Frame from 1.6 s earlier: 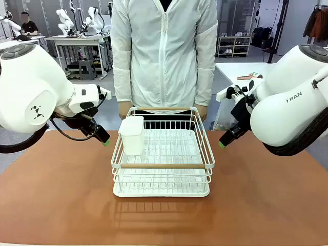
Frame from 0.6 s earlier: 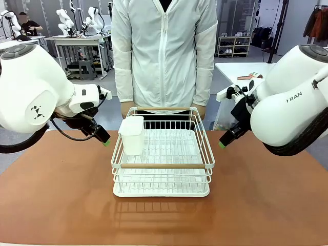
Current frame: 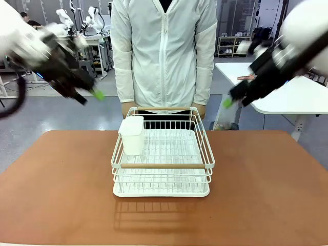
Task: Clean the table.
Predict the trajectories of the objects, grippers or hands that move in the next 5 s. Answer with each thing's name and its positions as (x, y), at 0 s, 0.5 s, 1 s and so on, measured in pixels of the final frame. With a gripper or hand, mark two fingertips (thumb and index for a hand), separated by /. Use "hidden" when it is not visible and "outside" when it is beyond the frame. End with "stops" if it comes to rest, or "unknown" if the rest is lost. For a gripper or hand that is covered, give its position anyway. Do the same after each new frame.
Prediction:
pink lint roller: (252, 77) (252, 77) (252, 77) (252, 77) (252, 77) (252, 77) (252, 77) (252, 77) (252, 77) (253, 75) (258, 68)
hand on the left: (132, 116)/(129, 121) (131, 116)/(128, 121) (131, 116)/(128, 121) (129, 115)/(126, 121) (128, 117)/(125, 122) (129, 120)/(126, 125) (150, 118)/(147, 123) (185, 112)/(182, 118) (195, 108)/(191, 114) (184, 109)/(181, 115) (176, 110)/(173, 116)
hand on the right: (195, 117)/(197, 122) (194, 117)/(197, 122) (194, 117)/(196, 122) (192, 116)/(194, 121) (186, 113)/(188, 118) (183, 107)/(185, 113) (202, 94)/(204, 100) (231, 78)/(235, 81) (240, 75)/(246, 76) (245, 75)/(247, 77) (252, 69)/(250, 73)
robot's left gripper: (101, 100)/(87, 104) outside/(4, 68) outside outside stops
robot's right gripper: (243, 105)/(226, 105) (308, 73)/(308, 45) outside outside stops

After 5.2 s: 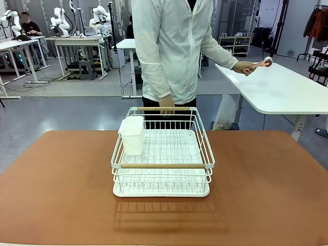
pink lint roller: (260, 64) (221, 77) (205, 77) (190, 77) (180, 78) (227, 77) (258, 76) (259, 75) (257, 75) (254, 79) (256, 80)
hand on the left: (174, 111)/(170, 117) (166, 104)/(162, 111) (167, 93)/(166, 99) (168, 81)/(169, 87) (170, 74)/(172, 79) (157, 100)/(157, 105) (147, 113)/(145, 119) (151, 114)/(149, 120) (152, 113)/(150, 120) (150, 113)/(149, 120) (147, 113)/(145, 120)
hand on the right: (255, 66)/(253, 70) (217, 73)/(221, 77) (204, 73)/(206, 77) (191, 73)/(190, 77) (183, 75)/(181, 79) (230, 73)/(225, 80) (259, 72)/(253, 80) (260, 70)/(254, 79) (259, 70)/(253, 78) (255, 74)/(250, 82) (257, 75)/(252, 84)
robot's right gripper: outside outside outside outside outside outside outside outside outside (288, 87)/(282, 60) (285, 89)/(281, 61)

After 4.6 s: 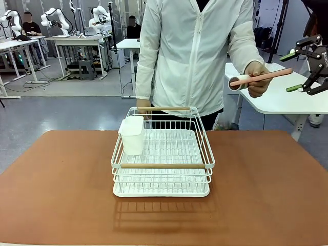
pink lint roller: (254, 79) (257, 80) (260, 81) (262, 81) stops
white wire dish rack: (162, 155) (162, 155) (162, 155) (162, 155) (162, 155) (162, 155) (162, 155) (162, 155) (161, 152) (161, 147) (158, 109)
hand on the left: (150, 113)/(149, 120) (146, 113)/(144, 120) (142, 113)/(140, 120) (140, 113)/(137, 119) (142, 113)/(139, 120) (141, 115)/(139, 121) (126, 120)/(126, 126) (120, 125)/(118, 132) (123, 122)/(117, 136) (126, 109)/(118, 121) (130, 83)/(123, 92)
hand on the right: (255, 75)/(249, 83) (258, 75)/(252, 84) (261, 76)/(255, 84) (264, 76)/(258, 85) (259, 86)/(253, 94) (223, 122)/(224, 127) (214, 124)/(213, 129) (203, 125)/(206, 132) (191, 122)/(203, 132) (187, 117)/(200, 120) (192, 91)/(201, 98)
robot's right gripper: (286, 89)/(281, 62) (284, 88)/(280, 62) (275, 83)/(274, 70) (274, 79)/(274, 77) (276, 82)/(276, 76) stops

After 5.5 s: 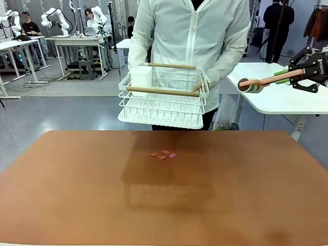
pink lint roller: (263, 82) (263, 82) (266, 78) (243, 91) (225, 109) (222, 111) (206, 127) (198, 136) (183, 140) (167, 144) (146, 146)
white wire dish rack: (163, 96) (163, 94) (144, 91) (132, 87) (137, 84) (147, 85) (154, 85) (157, 87) (156, 87) stops
hand on the left: (139, 74)/(132, 84) (142, 72)/(134, 81) (124, 74)/(117, 83) (112, 74)/(105, 83) (118, 72)/(111, 81) (127, 72)/(120, 81) (132, 72)/(125, 81) (134, 73)/(127, 82) (133, 73)/(127, 82) stops
hand on the right: (194, 91)/(203, 94) (193, 89)/(202, 94) (172, 86)/(179, 92) (159, 81)/(165, 90) (164, 79)/(171, 87) (173, 79)/(179, 86) (177, 80)/(183, 86) (179, 80)/(185, 87) (178, 80)/(184, 87) stops
robot's right gripper: (276, 82)/(275, 76) (276, 82)/(275, 76) (276, 81)/(275, 75) (254, 80)/(250, 76) (231, 107)/(227, 104) (233, 102)/(229, 99) (213, 119)/(209, 117) (209, 130)/(205, 127) (206, 140)/(202, 138) (192, 142)/(189, 139) (153, 143)/(150, 140)

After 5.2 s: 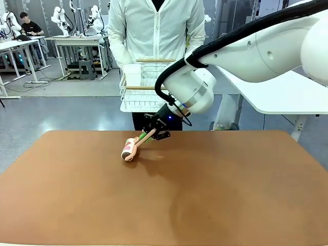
pink lint roller: (135, 146) (138, 143) (161, 135) (205, 129) (260, 131) (279, 129) (277, 127) stops
white wire dish rack: (153, 87) (153, 87) (154, 86) (154, 87) (155, 87) (157, 87) (159, 88) (163, 90) (163, 99) (159, 113) (164, 140)
red paper scrap: (127, 148) (132, 145) (156, 136) (200, 131) (253, 134) (271, 132) (269, 130) stops
red paper scrap: hidden hidden hidden hidden (263, 137) (261, 134) (259, 132) stops
small orange paper scrap: hidden hidden hidden hidden (270, 147) (267, 144) (265, 142) stops
hand on the left: (131, 73)/(124, 82) (131, 73)/(124, 82) (132, 73)/(125, 82) (132, 73)/(125, 82) (133, 74)/(125, 82) (134, 74)/(126, 83) (135, 75)/(127, 84) (139, 76)/(131, 85) (138, 82)/(131, 91) (132, 90)/(126, 99) (127, 111)/(121, 125)
hand on the right: (176, 80)/(182, 87) (176, 80)/(182, 87) (177, 80)/(183, 87) (177, 80)/(183, 87) (177, 80)/(183, 87) (178, 81)/(184, 87) (180, 81)/(186, 88) (184, 82)/(190, 89) (187, 86)/(193, 93) (187, 92)/(194, 100) (191, 111)/(199, 122)
robot's right gripper: (144, 142)/(141, 140) (144, 141)/(141, 138) (165, 126)/(161, 123) (218, 115)/(213, 113) (281, 113)/(275, 112) (289, 118)/(283, 117) stops

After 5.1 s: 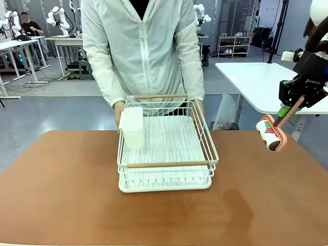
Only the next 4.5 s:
pink lint roller: (277, 127) (277, 127) (277, 127) (277, 127) (277, 127) (277, 127) (277, 127) (277, 127) (275, 123) (274, 117)
white wire dish rack: (166, 146) (165, 153) stops
red paper scrap: (269, 130) (269, 130) (269, 130) (269, 130) (269, 130) (269, 130) (269, 130) (269, 130) (267, 125) (270, 123)
hand on the left: (126, 116)/(119, 131) (126, 122)/(119, 134) (132, 119)/(127, 129) (138, 116)/(135, 124) (143, 114)/(141, 120) (136, 114)/(133, 120) (123, 114)/(121, 121) (128, 114)/(125, 120) (131, 114)/(128, 120) (131, 114)/(128, 120)
hand on the right: (193, 115)/(201, 127) (201, 120)/(211, 130) (202, 119)/(209, 128) (202, 118)/(208, 126) (203, 117)/(206, 124) (191, 116)/(195, 123) (177, 115)/(180, 121) (187, 113)/(190, 119) stops
robot's right gripper: (287, 116)/(281, 115) (287, 116)/(281, 115) (287, 116)/(281, 115) (287, 116)/(281, 115) (287, 116)/(281, 115) (287, 116)/(281, 115) (287, 116)/(281, 115) (287, 116)/(281, 115) (287, 116)/(281, 114) (282, 103)/(277, 101)

